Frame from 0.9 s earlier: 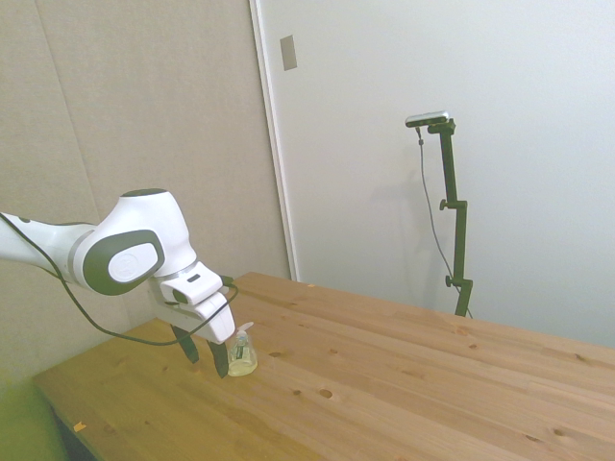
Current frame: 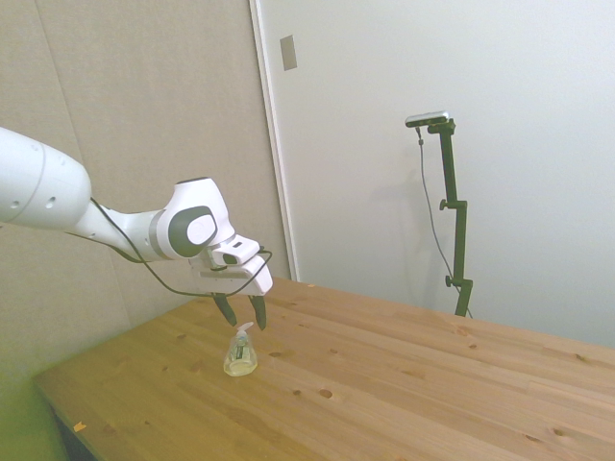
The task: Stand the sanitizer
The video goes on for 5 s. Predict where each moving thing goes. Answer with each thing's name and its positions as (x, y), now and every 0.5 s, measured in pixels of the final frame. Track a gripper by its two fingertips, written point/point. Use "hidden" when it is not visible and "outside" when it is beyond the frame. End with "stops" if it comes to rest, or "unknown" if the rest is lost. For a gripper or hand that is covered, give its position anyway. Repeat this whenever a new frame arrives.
clear sanitizer pump bottle: (241, 354) (241, 354) (241, 354) (241, 355) (239, 356) (238, 357) (254, 341) (277, 329) (307, 313) (319, 295) (318, 293)
gripper: (262, 325)/(236, 322) (262, 322)/(237, 321) (261, 330)/(235, 329) (261, 333)/(236, 332) (263, 333)/(247, 333) (266, 335)/(260, 335) (277, 318)/(274, 318) (296, 294)/(294, 294) (315, 270)/(313, 270) (315, 258)/(313, 258) (313, 253)/(311, 253)

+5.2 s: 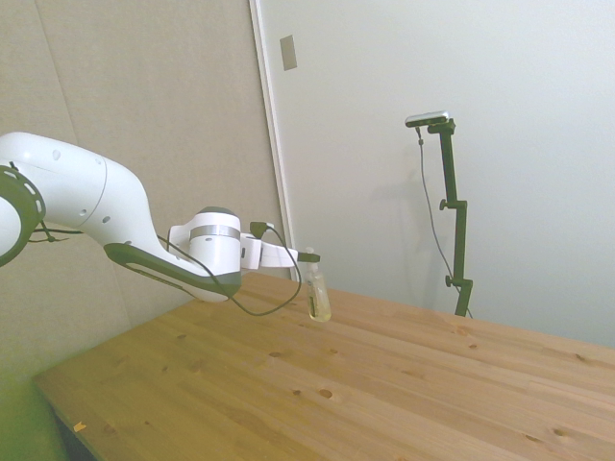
clear sanitizer pump bottle: (318, 292) (324, 294) (329, 297) (328, 301) (328, 305) stops
gripper: (316, 258)/(314, 258) (320, 257)/(318, 256) (327, 265)/(325, 265) (325, 269)/(323, 268) (327, 272)/(324, 271) (330, 278)/(319, 274) (332, 278)/(314, 270) (329, 280)/(312, 269) (306, 270)/(289, 260) (261, 287)/(242, 277) (219, 305)/(197, 292)

